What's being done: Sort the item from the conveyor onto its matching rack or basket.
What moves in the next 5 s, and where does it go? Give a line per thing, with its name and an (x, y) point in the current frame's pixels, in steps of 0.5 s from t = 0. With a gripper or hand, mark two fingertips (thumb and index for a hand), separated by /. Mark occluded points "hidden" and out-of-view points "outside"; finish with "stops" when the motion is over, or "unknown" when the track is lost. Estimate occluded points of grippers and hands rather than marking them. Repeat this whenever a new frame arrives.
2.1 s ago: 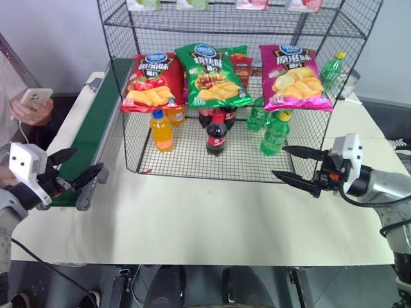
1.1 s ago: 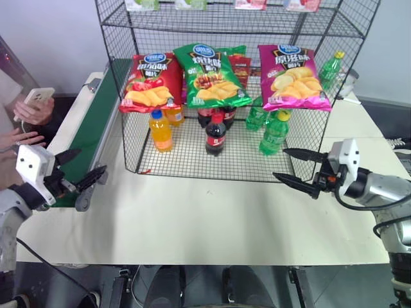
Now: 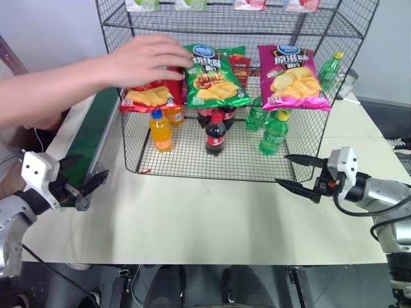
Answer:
green chip bag: (212, 76) (209, 71) (92, 93) (53, 80) (81, 60) (110, 41) (119, 67) (112, 75) (98, 88) (90, 101) (80, 118)
white smartphone: (39, 110) hidden hidden hidden hidden (40, 105) (39, 109) (35, 112) (28, 113) (29, 142) (22, 143)
left gripper: (84, 155)/(109, 170) (87, 161)/(112, 176) (91, 160)/(113, 175) (90, 157)/(112, 173) (89, 158)/(112, 173) (88, 158)/(112, 174) (88, 159)/(111, 175) (85, 158)/(110, 174) (78, 163)/(104, 178) (53, 165)/(78, 191) (33, 177)/(59, 205)
right gripper: (284, 157)/(275, 180) (281, 155)/(271, 178) (275, 152)/(265, 175) (272, 151)/(262, 175) (269, 152)/(260, 176) (267, 153)/(257, 177) (265, 153)/(256, 177) (264, 151)/(256, 175) (260, 151)/(252, 175) (227, 162)/(225, 194) (216, 162)/(215, 195)
hand on the left: (183, 77)/(193, 64) (189, 71)/(202, 73) (82, 103)/(91, 104) (45, 96)/(51, 95) (71, 72)/(79, 67) (97, 48)/(107, 39) (119, 74)/(125, 67) (101, 99)/(117, 83) (13, 175)/(19, 196) outside outside
hand on the right: outside outside (44, 106)/(49, 111) (40, 105)/(45, 109) (34, 105)/(40, 107) (29, 104)/(35, 104) (27, 110)/(32, 114) (26, 112)/(32, 114) (13, 117)/(19, 121) (18, 130)/(11, 151) (14, 131)/(7, 153)

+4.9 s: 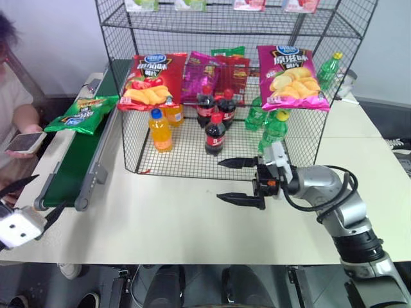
green chip bag: (82, 115) (72, 133) (62, 155) (54, 175) (49, 176) (53, 169) (102, 182) (159, 184) (173, 187) (173, 192) (173, 194)
white smartphone: (26, 142) (13, 143) hidden (2, 142) hidden hidden hidden hidden hidden hidden hidden
left gripper: (39, 175)/(66, 202) (14, 185)/(40, 212) (18, 184)/(43, 210) (25, 183)/(45, 203) (31, 180)/(34, 187) (32, 179)/(35, 186) (76, 195)/(80, 195) (131, 192)/(134, 193) (144, 190)/(148, 191) (146, 194)/(150, 195) (145, 199)/(148, 200)
right gripper: (217, 163)/(216, 195) (212, 163)/(211, 196) (205, 172)/(207, 207) (207, 172)/(207, 206) (212, 165)/(210, 198) (215, 160)/(212, 192) (218, 164)/(218, 196) (214, 183)/(224, 217) (198, 189)/(205, 214) (197, 197)/(201, 207) (205, 189)/(214, 218)
hand on the right: (16, 130)/(8, 152) (8, 133)/(4, 153) (10, 132)/(1, 149) (5, 126)/(1, 145) (5, 118)/(1, 126) (4, 116)/(1, 124) outside outside outside outside outside

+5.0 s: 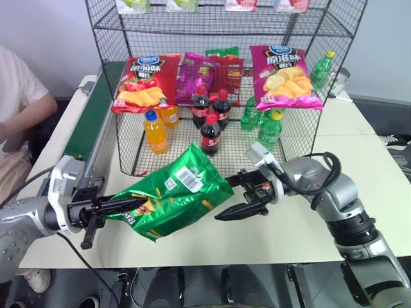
green chip bag: (173, 194) (175, 200) (179, 197) (183, 141) (193, 66) (226, 75) (225, 73) (225, 76) (227, 80) (223, 69) (220, 75)
left gripper: (145, 199)/(148, 200) (146, 198)/(151, 201) (149, 184)/(157, 191) (116, 158)/(126, 178) (116, 145)/(130, 164) (124, 145)/(141, 165) (124, 148)/(141, 168) (115, 146)/(136, 168) (118, 145)/(138, 167) (117, 148)/(137, 170) (121, 150)/(142, 171)
right gripper: (205, 189)/(214, 218) (200, 189)/(207, 212) (197, 201)/(199, 205) (213, 155)/(213, 158) (222, 77)/(222, 82) (239, 83)/(238, 88) (234, 82)/(232, 87) (234, 85)/(232, 90) (237, 89)/(234, 93) (235, 62)/(211, 99) (207, 63)/(191, 98)

